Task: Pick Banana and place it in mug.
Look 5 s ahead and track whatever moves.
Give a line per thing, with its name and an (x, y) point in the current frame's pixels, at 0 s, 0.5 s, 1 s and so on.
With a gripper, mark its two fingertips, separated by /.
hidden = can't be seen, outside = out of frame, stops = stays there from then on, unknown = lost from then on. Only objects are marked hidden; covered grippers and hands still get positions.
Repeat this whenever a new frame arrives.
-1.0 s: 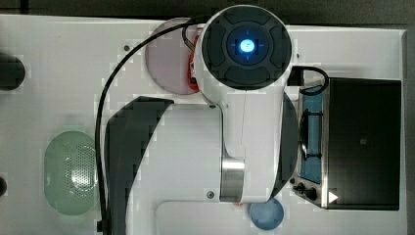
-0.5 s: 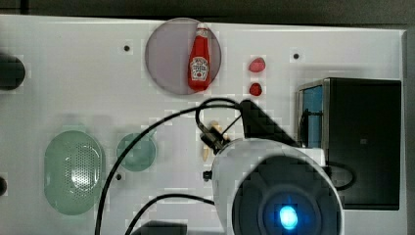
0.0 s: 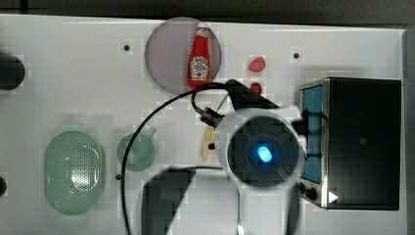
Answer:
gripper: (247, 140)/(214, 121) (229, 154)/(201, 156) (225, 142)/(201, 150) (224, 144)/(212, 149) (221, 143)/(209, 148) (228, 145)/(214, 151) (212, 135)/(196, 141) (154, 153)/(139, 156) (126, 151)/(111, 153) (135, 152)/(117, 153) (142, 145)/(112, 146)

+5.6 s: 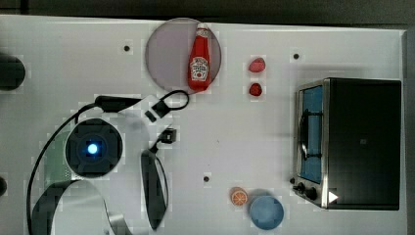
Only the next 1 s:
gripper: (164, 134)/(128, 131) (237, 139)/(194, 120) (278, 158)/(246, 124)

